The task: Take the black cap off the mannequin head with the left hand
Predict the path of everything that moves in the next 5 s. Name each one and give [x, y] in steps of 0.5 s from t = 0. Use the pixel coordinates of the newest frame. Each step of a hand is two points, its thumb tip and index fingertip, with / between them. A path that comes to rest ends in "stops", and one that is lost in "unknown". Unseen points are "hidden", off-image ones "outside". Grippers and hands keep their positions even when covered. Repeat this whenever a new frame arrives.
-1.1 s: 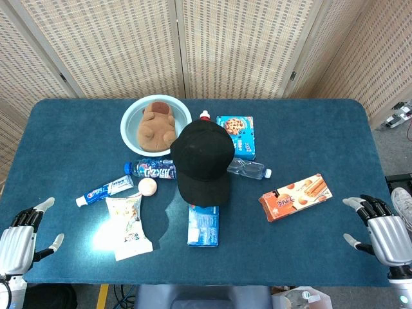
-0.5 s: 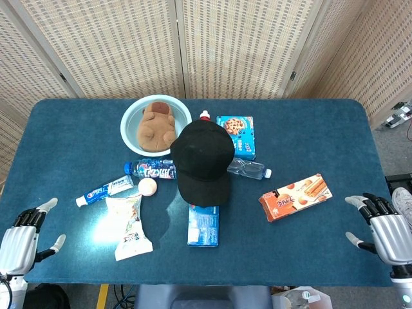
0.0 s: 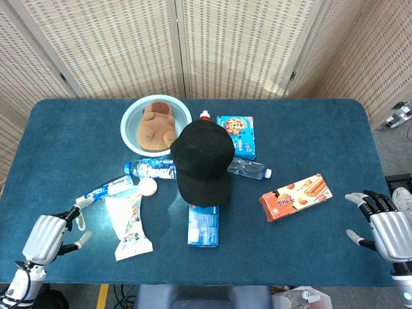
black cap: [202, 162] [202, 162] [202, 162] [202, 162] [202, 162] [202, 161] [202, 160] [202, 157] [203, 145] [189, 132] [166, 121]
left robot hand: [89, 232]/[91, 200] [134, 227]/[145, 200] [164, 219]/[177, 197] [184, 212]/[196, 193] [193, 208]/[204, 191] [196, 205]/[204, 191] [196, 202]/[199, 192] [192, 196]/[191, 188] [192, 178]/[191, 169] [183, 149]/[181, 140] [165, 116]/[162, 109]
right robot hand: [348, 231]/[346, 196] [348, 230]/[346, 196] [352, 230]/[351, 194] [357, 231]/[357, 195] [361, 232]/[362, 196] [364, 234]/[366, 198] stops

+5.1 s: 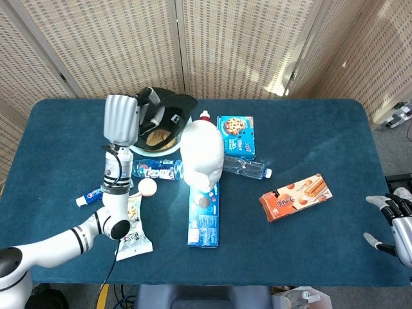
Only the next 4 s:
black cap: [161, 118] [118, 130] [89, 151] [85, 162] [86, 168] [84, 172] [81, 178] stops
left robot hand: [162, 109]/[158, 103] [118, 124]/[113, 117] [90, 146]/[86, 140] [86, 158]/[83, 152] [91, 171]/[88, 165] [88, 189]/[88, 177] [83, 205]/[92, 175] [79, 222]/[86, 180] [63, 223]/[58, 177]
right robot hand: [365, 234]/[367, 198] [360, 233]/[360, 198] [357, 233]/[357, 198] [356, 234]/[356, 198] [359, 236]/[359, 200] [358, 235]/[359, 200] [357, 235]/[358, 199] [357, 234]/[358, 199] [353, 237]/[352, 201]

